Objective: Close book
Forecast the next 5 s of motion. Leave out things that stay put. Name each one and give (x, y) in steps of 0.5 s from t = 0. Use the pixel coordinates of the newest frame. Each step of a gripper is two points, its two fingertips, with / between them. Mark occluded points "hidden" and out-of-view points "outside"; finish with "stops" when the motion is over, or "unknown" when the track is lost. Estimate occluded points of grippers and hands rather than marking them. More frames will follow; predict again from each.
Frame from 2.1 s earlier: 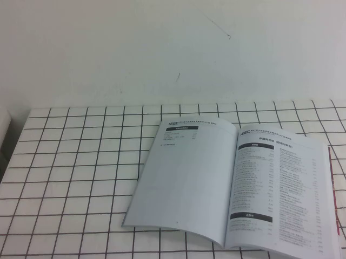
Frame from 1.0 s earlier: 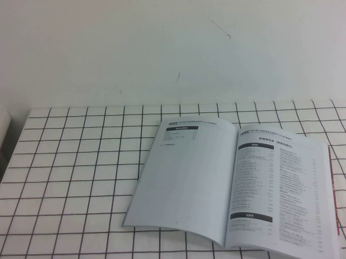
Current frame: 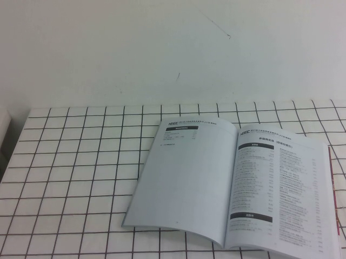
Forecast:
white catalogue book: (234, 186) (234, 186) (234, 186) (233, 186) (233, 185) (232, 185) (247, 181) (270, 180) (279, 190) stops
left gripper: outside outside outside (141, 151)/(143, 144) (147, 159)/(149, 152) (153, 166)/(155, 160) (181, 164)/(182, 157) (217, 149)/(217, 143) (218, 126)/(218, 118) (149, 90)/(151, 81) (71, 136)/(67, 129)
right gripper: outside outside outside (327, 176)/(325, 167) (312, 190)/(309, 182) (296, 204)/(293, 197) (290, 210)/(287, 203) (305, 197)/(303, 190) (329, 178)/(327, 170) outside outside

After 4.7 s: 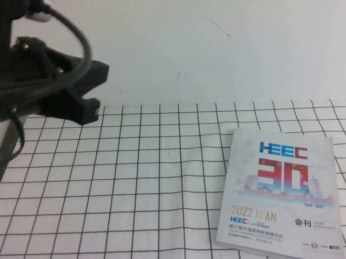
left gripper: (106, 77)/(108, 67) (47, 176)/(39, 170) (43, 188)/(35, 183) (38, 200)/(31, 196) outside outside outside outside outside outside outside

